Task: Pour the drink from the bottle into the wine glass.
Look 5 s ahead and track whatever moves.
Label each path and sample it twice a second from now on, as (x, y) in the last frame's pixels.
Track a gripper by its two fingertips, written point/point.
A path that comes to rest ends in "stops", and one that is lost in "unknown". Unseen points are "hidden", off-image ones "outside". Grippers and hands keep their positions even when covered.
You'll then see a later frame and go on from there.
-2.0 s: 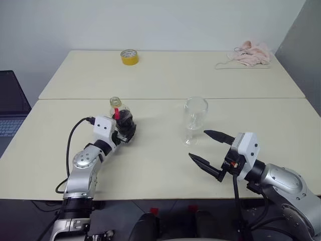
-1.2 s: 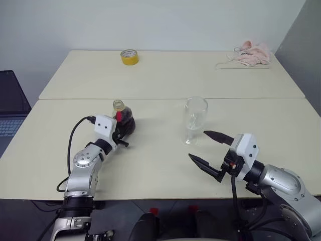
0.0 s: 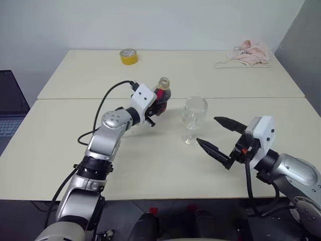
plastic bottle of dark drink: (160, 98) (168, 95) (174, 92) (179, 89) (179, 85) (179, 83) (181, 80) stops
left gripper: (155, 95)/(167, 102) (164, 90)/(173, 99) (172, 85)/(178, 97) (176, 81)/(180, 94) (178, 76)/(179, 90) (180, 74)/(179, 88) (182, 72)/(179, 86) (183, 71)/(179, 86) stops
right gripper: (196, 138)/(214, 118) (194, 133)/(212, 114) (193, 129)/(211, 110) (192, 126)/(210, 108) (191, 126)/(210, 107) (189, 125)/(208, 106) (188, 126)/(207, 107) (187, 127)/(206, 108) stops

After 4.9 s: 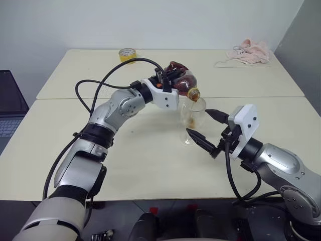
right gripper: (186, 129)/(205, 110) (186, 130)/(205, 112) (186, 131)/(205, 113) (187, 132)/(206, 114) (188, 133)/(206, 115) stops

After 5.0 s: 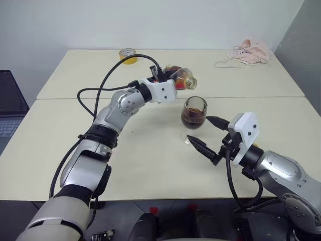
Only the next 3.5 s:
plastic bottle of dark drink: (178, 78) (157, 83) (123, 103) (121, 107) (120, 112) stops
left gripper: (177, 70)/(178, 84) (151, 81)/(163, 89) (116, 103)/(130, 106) (114, 108)/(130, 111) (113, 113)/(130, 116) (107, 117)/(133, 119) (104, 123)/(131, 125) (91, 131)/(120, 131)
right gripper: (187, 135)/(206, 117) (188, 147)/(204, 125) (185, 153)/(200, 129) (184, 151)/(199, 127) (183, 150)/(198, 125) (184, 149)/(200, 125) (195, 146)/(212, 128) (211, 145)/(231, 137)

